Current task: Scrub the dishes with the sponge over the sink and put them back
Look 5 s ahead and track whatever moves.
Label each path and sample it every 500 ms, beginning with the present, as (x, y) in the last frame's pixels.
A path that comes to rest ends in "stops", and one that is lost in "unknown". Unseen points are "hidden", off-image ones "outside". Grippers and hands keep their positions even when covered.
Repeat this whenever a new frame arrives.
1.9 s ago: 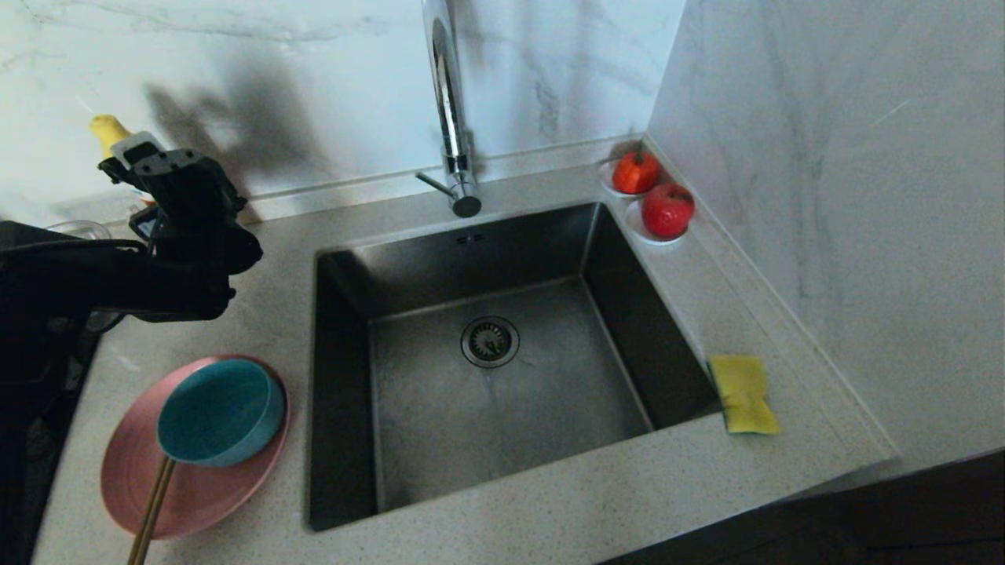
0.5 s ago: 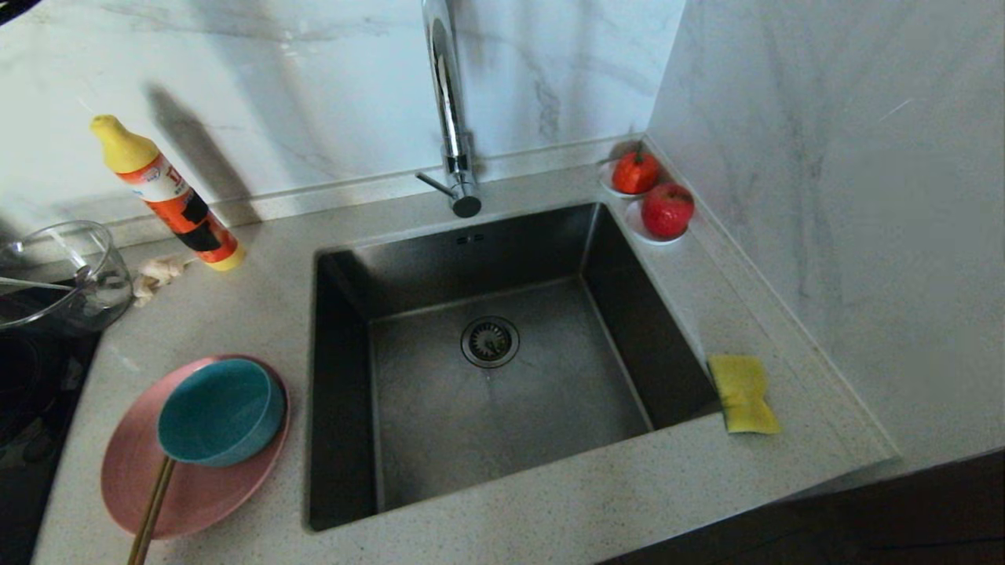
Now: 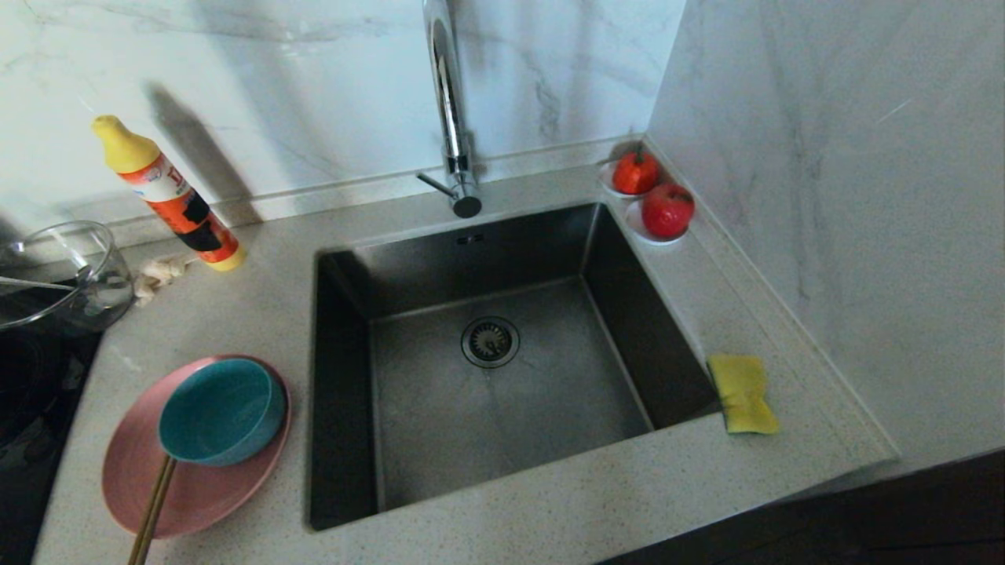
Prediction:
robot's left gripper: outside outside (175, 359) (312, 267) (362, 201) (380, 175) (394, 174) (398, 160) (406, 158) (410, 166) (411, 172)

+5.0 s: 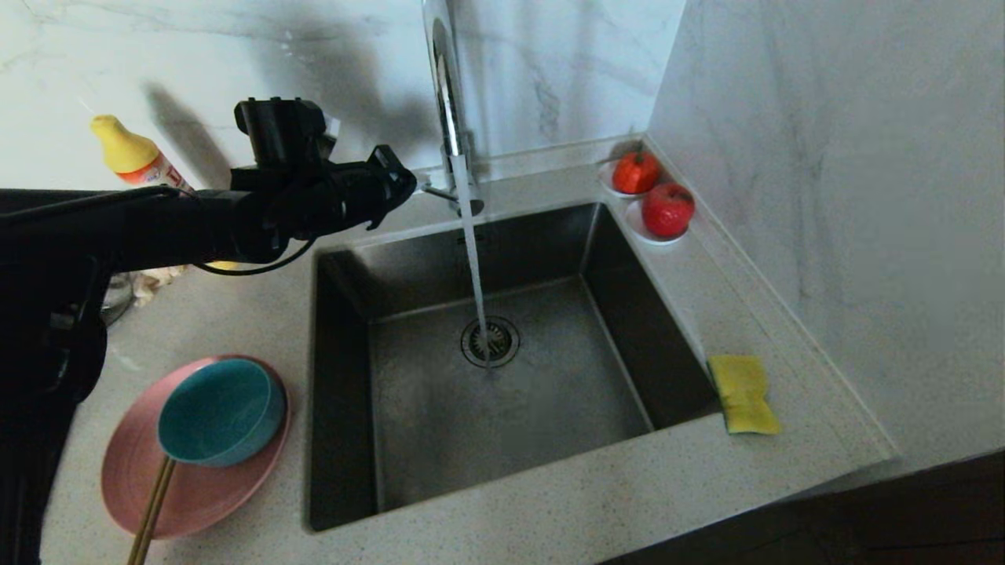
robot's left gripper: (411, 172) (420, 179) (387, 148) (336, 130) (195, 101) outside outside outside outside outside outside

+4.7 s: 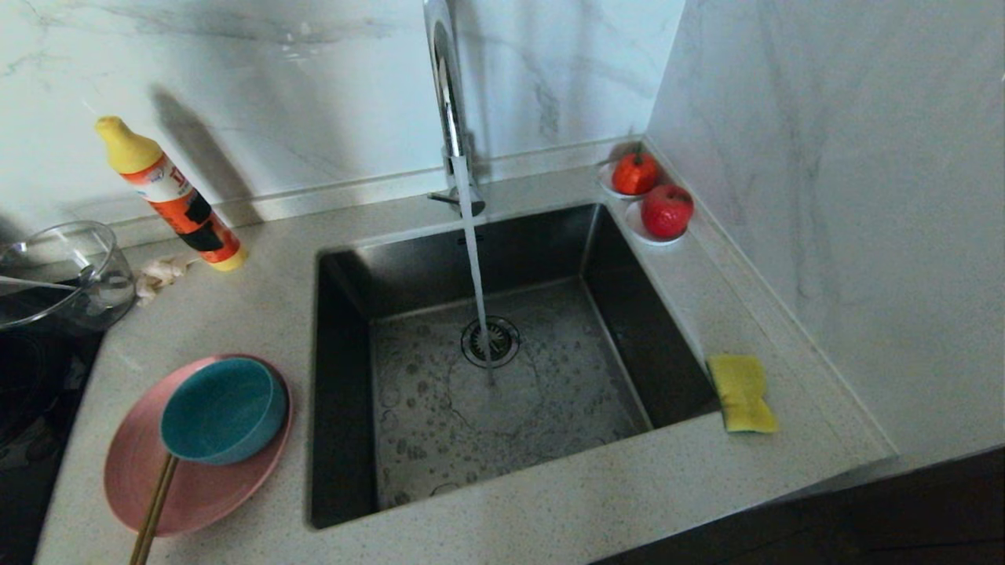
wooden chopstick: (154, 499) (154, 499) (154, 499) (154, 499) (154, 499) (153, 495) (153, 490) (152, 485) (152, 485) (157, 484) (136, 472)
wooden chopstick: (159, 502) (159, 502) (159, 502) (159, 502) (159, 502) (159, 498) (159, 493) (159, 488) (159, 488) (164, 487) (152, 479)
pink plate: (196, 446) (196, 446) (196, 446) (196, 446) (196, 446) (197, 439) (197, 431) (198, 423) (198, 422) (198, 422) (190, 415)
teal bowl: (221, 413) (221, 413) (221, 413) (221, 413) (221, 413) (222, 407) (222, 401) (223, 394) (223, 394) (223, 394) (214, 392)
robot's left gripper: outside outside outside outside outside outside (133, 560) (149, 509) (150, 508) (149, 512) (148, 516)

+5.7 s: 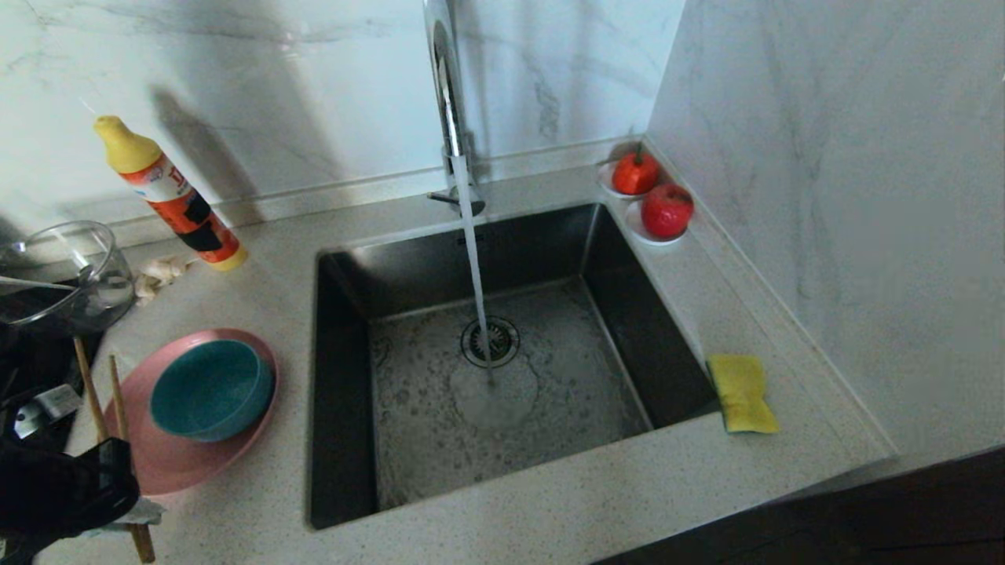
wooden chopstick: (110, 449) (75, 440) (33, 422) (64, 329) (96, 236) (200, 227) (294, 301) (341, 363) (384, 384) (414, 371) (429, 336)
wooden chopstick: (130, 458) (93, 448) (41, 430) (86, 341) (131, 252) (234, 246) (316, 317) (353, 377) (390, 398) (419, 384) (435, 346)
robot's left gripper: (132, 497) (104, 494) (51, 468) outside (81, 311) (219, 325) (277, 386) (301, 435) (353, 447) (377, 428) (407, 386)

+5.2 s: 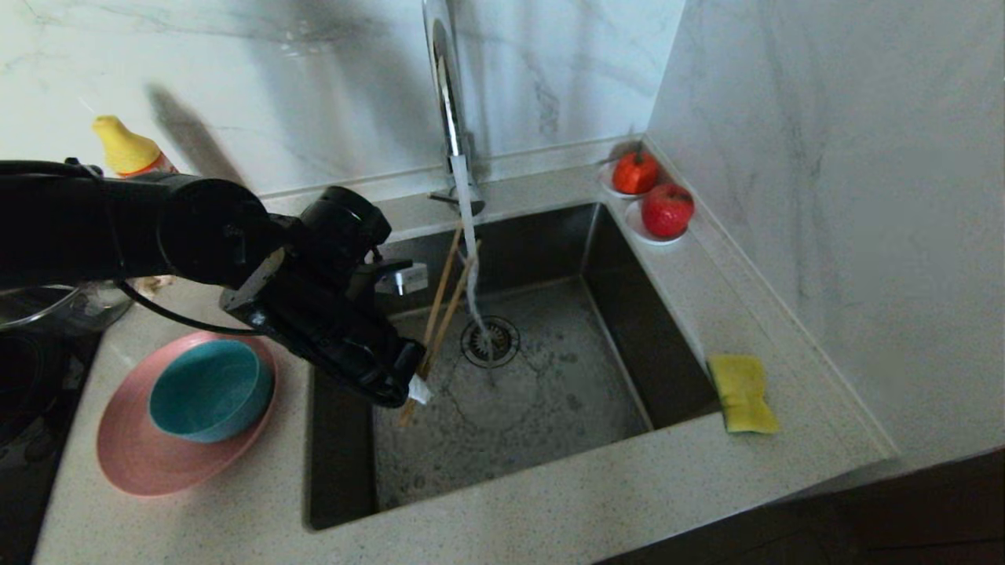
wooden chopstick: (435, 322) (444, 313) (451, 311) (462, 296) (466, 284) (461, 278) (437, 315) (370, 371) (314, 421) (270, 446) (212, 416)
wooden chopstick: (441, 331) (450, 319) (459, 318) (470, 308) (474, 297) (470, 287) (444, 323) (377, 382) (324, 432) (281, 458) (228, 431)
robot's left gripper: (413, 372) (426, 357) (434, 348) (446, 343) (450, 335) (450, 324) (431, 356) (332, 430) (254, 509) (243, 520) (208, 501)

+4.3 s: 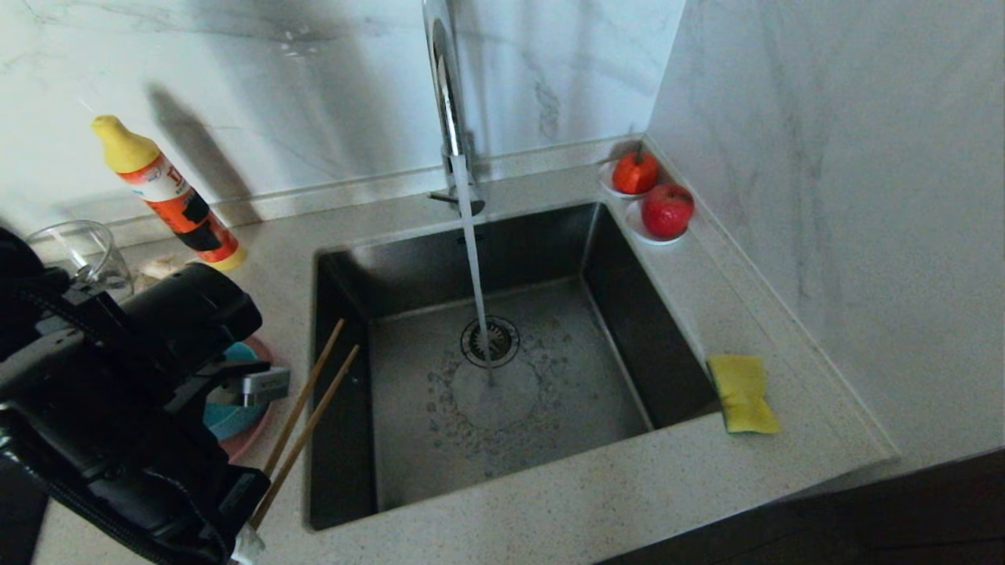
wooden chopstick: (276, 455) (250, 428) (135, 392) hidden hidden hidden hidden hidden hidden hidden hidden
wooden chopstick: (289, 466) (260, 441) (162, 411) hidden hidden hidden hidden hidden hidden hidden hidden
robot's left gripper: (245, 523) (229, 502) (140, 475) outside outside outside outside outside outside outside (4, 237)

